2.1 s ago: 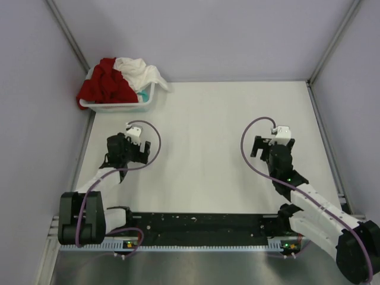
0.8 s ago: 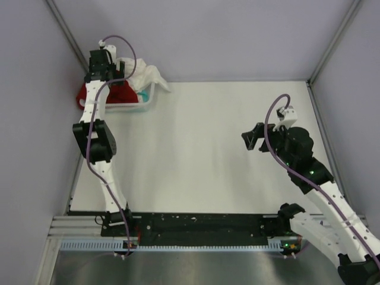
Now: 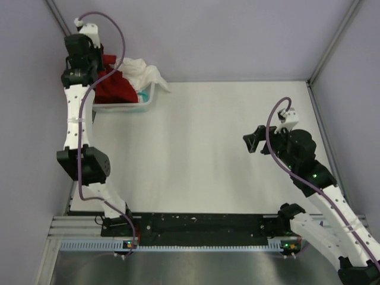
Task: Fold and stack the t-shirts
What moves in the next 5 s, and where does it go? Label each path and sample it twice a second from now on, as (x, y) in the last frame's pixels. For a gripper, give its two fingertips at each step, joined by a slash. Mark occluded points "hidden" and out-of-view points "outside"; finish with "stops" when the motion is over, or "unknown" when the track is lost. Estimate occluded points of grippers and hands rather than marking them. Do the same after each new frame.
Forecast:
red t-shirt: (110, 83) (112, 76) (186, 151) (192, 157) (193, 159) (195, 156) (210, 143) (219, 141) (211, 148) (211, 146) (209, 145)
robot's left gripper: (96, 61)/(96, 61) (107, 46)/(107, 46) (181, 103)/(182, 104) (169, 111)/(182, 126) (154, 162)/(162, 178) (167, 178)/(170, 192) (156, 149)/(156, 149) (123, 119)/(123, 119) (140, 107)/(150, 118) (157, 139)/(164, 156) (156, 158)/(160, 166)
robot's right gripper: (245, 135)/(265, 133) (244, 136)/(263, 133) (242, 138)/(262, 137) (229, 158)/(244, 156) (211, 155)/(219, 152) (220, 147)/(220, 147) (258, 109)/(259, 109) (287, 106)/(288, 106) (267, 111)/(267, 111) (262, 117)/(262, 117) (261, 117)/(262, 117)

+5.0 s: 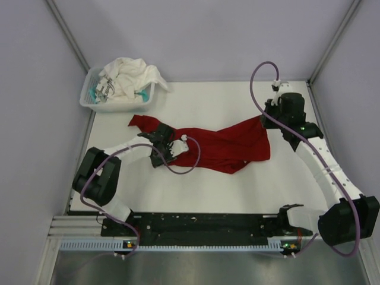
red t-shirt: (208, 145) (213, 136) (222, 133) (219, 140) (236, 98) (236, 104) (219, 137) (219, 145) (220, 144) stops
robot's left gripper: (157, 159)/(159, 165) (134, 122)/(134, 122) (106, 108)/(106, 108) (135, 98)/(135, 98) (131, 42)/(131, 42) (149, 123)/(149, 123) (144, 163)/(144, 163) (149, 154)/(149, 154) (148, 150)/(148, 150) (143, 139)/(149, 145) (145, 144)/(150, 155)
robot's right gripper: (261, 117)/(262, 117) (278, 102)/(278, 102) (339, 96)/(340, 96) (287, 78)/(288, 78) (337, 14)/(338, 14) (288, 133)/(289, 133) (274, 159)/(274, 159) (274, 156)/(274, 156) (274, 147)/(274, 147) (273, 140)/(279, 144) (279, 139)/(292, 151)

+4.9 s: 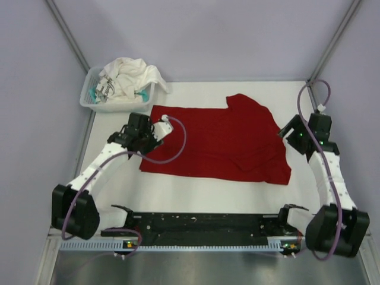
red t-shirt: (220, 142) (220, 142) (220, 145) (220, 147) stops
robot's left gripper: (143, 138)/(149, 148) (149, 160)/(152, 169) (151, 171)/(151, 171) (151, 186)/(153, 195) (151, 165)/(155, 173) (147, 165)/(150, 168) (148, 165)/(150, 167) (148, 165)/(150, 167) (148, 165)/(150, 167) (147, 165)/(150, 167) (156, 171)/(161, 182)
robot's right gripper: (279, 133)/(292, 143) (275, 172)/(283, 184) (287, 182)/(287, 182) (290, 170)/(300, 185) (265, 152)/(275, 158) (250, 165)/(261, 171) (252, 169)/(254, 170) (248, 158)/(248, 158) (230, 144)/(231, 144) (225, 139)/(241, 138) (283, 163)/(293, 172)

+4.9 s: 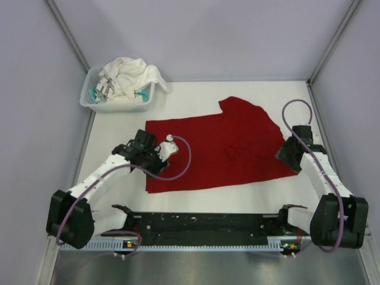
red t-shirt: (218, 148) (218, 148) (220, 153) (220, 158) (220, 159) (220, 158) (220, 156) (221, 157) (220, 157) (220, 161) (222, 165)
robot's left gripper: (153, 165)/(159, 175) (154, 185)/(155, 187) (151, 188)/(151, 188) (157, 169)/(160, 178) (224, 151)/(224, 151) (227, 160)/(227, 160) (221, 153)/(222, 156) (188, 165)/(189, 178) (156, 185)/(157, 196) (152, 194)/(152, 194) (150, 182)/(152, 202)
robot's right gripper: (280, 160)/(291, 167) (293, 176)/(293, 176) (297, 182)/(297, 182) (297, 163)/(300, 174) (258, 151)/(259, 151) (263, 159)/(264, 159) (268, 161)/(268, 161) (280, 147)/(296, 163) (285, 186)/(285, 188) (288, 193)/(288, 194) (295, 173)/(299, 193)

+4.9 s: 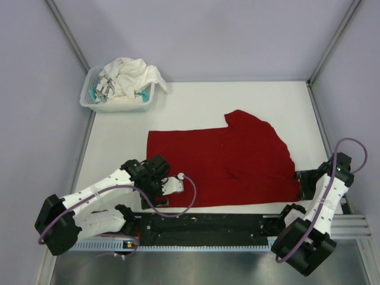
red t-shirt: (222, 165) (222, 165) (222, 165) (222, 166) (222, 166) (222, 178) (222, 179) (222, 179) (222, 179) (222, 179) (219, 172)
robot's left gripper: (149, 188)/(151, 207) (146, 129)/(154, 140) (144, 121)/(153, 129) (151, 128)/(157, 134) (154, 134)/(154, 134) (151, 160)/(151, 160) (148, 162)/(148, 162) (146, 162)/(148, 168) (157, 151)/(158, 155) (178, 146)/(182, 153) (150, 153)/(150, 153)
robot's right gripper: (293, 181)/(296, 195) (272, 116)/(289, 127) (243, 112)/(254, 113) (243, 118)/(244, 118) (249, 124)/(249, 124) (259, 167)/(260, 167) (262, 174)/(262, 174) (262, 176)/(269, 178) (265, 159)/(268, 160) (277, 151)/(286, 155) (275, 145)/(275, 145)

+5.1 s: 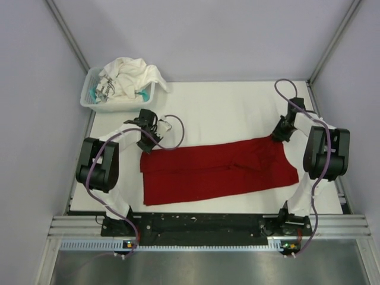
red t-shirt: (218, 170) (202, 162) (202, 162) (202, 162) (202, 163) (203, 166) stops
robot's left gripper: (148, 152)/(148, 152) (129, 136)/(136, 142) (186, 129)/(191, 138) (214, 148)/(220, 155) (222, 157)/(222, 158) (215, 170)/(215, 171) (211, 169)/(210, 178) (224, 158)/(226, 165) (226, 177)/(226, 177) (216, 180)/(212, 190) (196, 150)/(197, 161)
robot's right gripper: (272, 141)/(272, 141) (258, 136)/(264, 139) (250, 142)/(254, 143) (246, 155)/(248, 156) (250, 162)/(251, 163) (255, 165)/(256, 165) (251, 160)/(257, 162) (241, 160)/(241, 161) (243, 166)/(244, 166) (250, 159)/(250, 159) (233, 153)/(240, 153)

